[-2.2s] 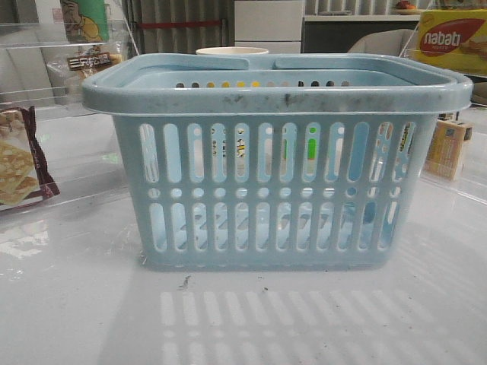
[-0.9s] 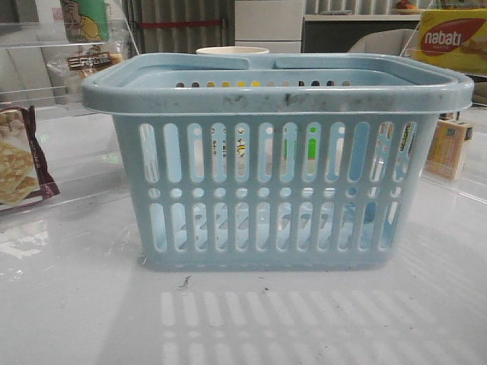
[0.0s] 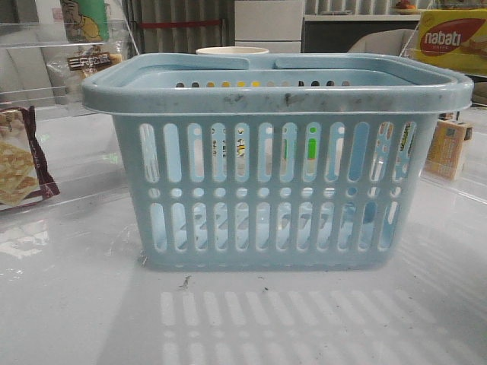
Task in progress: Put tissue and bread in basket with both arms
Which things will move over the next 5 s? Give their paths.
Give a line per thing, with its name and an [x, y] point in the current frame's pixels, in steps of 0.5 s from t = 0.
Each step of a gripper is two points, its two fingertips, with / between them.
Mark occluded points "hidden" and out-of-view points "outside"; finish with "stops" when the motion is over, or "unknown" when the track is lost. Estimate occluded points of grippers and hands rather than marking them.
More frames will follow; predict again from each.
black tissue pack: hidden hidden hidden hidden hidden hidden hidden [309, 175] [328, 209] stops

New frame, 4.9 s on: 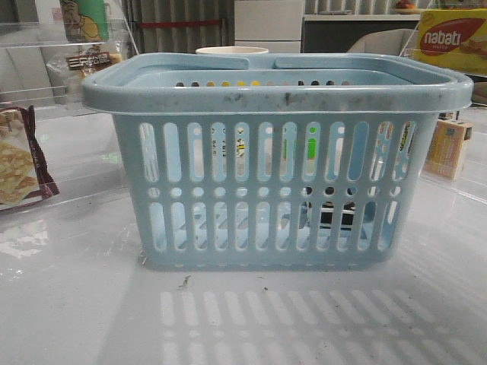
bread in clear wrapper: [90, 70] [90, 70] [91, 69] [93, 68] [89, 52] [119, 11] [205, 37] [216, 175] [216, 187] stops
left gripper: outside [2, 34]/[58, 42] [38, 54]/[77, 46] [75, 74]/[96, 50] [74, 44]/[94, 16] outside [208, 23]/[221, 12] [191, 36]/[238, 43] outside outside outside

